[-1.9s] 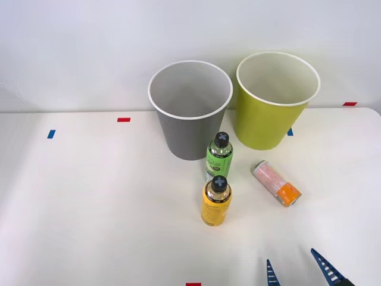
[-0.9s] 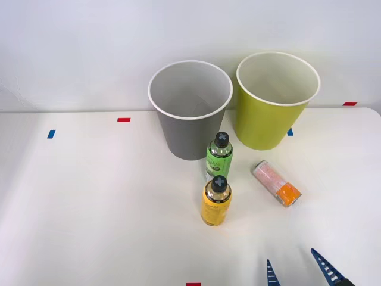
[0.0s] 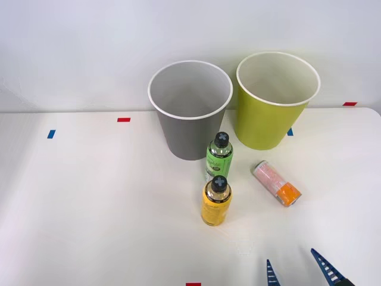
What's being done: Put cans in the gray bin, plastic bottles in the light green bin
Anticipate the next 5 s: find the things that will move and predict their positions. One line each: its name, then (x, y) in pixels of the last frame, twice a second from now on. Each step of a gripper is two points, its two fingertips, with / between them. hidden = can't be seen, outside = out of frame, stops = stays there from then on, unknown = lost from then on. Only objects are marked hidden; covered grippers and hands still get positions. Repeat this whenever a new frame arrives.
robot's right gripper: (270, 262)/(311, 252) (272, 258)/(313, 249) (266, 240)/(310, 228) (266, 213)/(308, 199) (268, 187)/(308, 173) (267, 188)/(308, 178) (253, 173)/(291, 163) (259, 174)/(297, 165) (268, 177)/(305, 165) (265, 184)/(299, 169) (256, 183)/(289, 168)

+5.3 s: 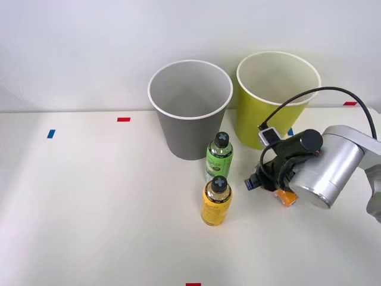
pink and orange can: (277, 184) (277, 184) (277, 184) (277, 184) (277, 184) (275, 184) (274, 184) (273, 181) (276, 134) (255, 77) (219, 62)
robot's right gripper: (251, 181)/(282, 166) (252, 181)/(282, 165) (253, 184)/(282, 166) (249, 182)/(278, 165) (252, 181)/(279, 163) (265, 174)/(271, 170) (271, 180)/(274, 177) (258, 168)/(261, 167) (268, 112)/(271, 111) (247, 48)/(250, 48) (205, 34)/(208, 33)

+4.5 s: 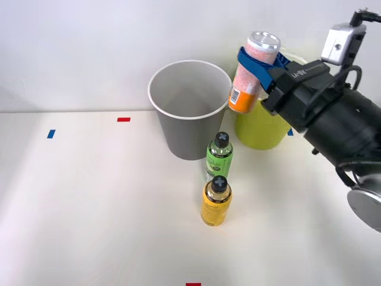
pink and orange can: (254, 73) (216, 62) (184, 56) (187, 84) (191, 112) (193, 127) stops
robot's right gripper: (244, 47)/(247, 46) (202, 33)/(205, 33) (175, 31)/(178, 30) (160, 34)/(192, 27) (157, 33)/(197, 23) (202, 41)/(244, 30) (272, 81)/(311, 76) (287, 142)/(322, 144) (287, 172)/(325, 173) (289, 195)/(332, 190) (273, 224)/(314, 215)

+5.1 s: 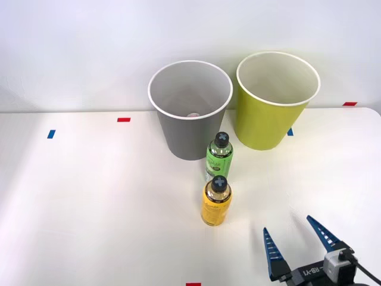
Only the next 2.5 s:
robot's right gripper: (268, 229)/(308, 219) (268, 249)/(310, 238) (270, 259)/(314, 250) stops

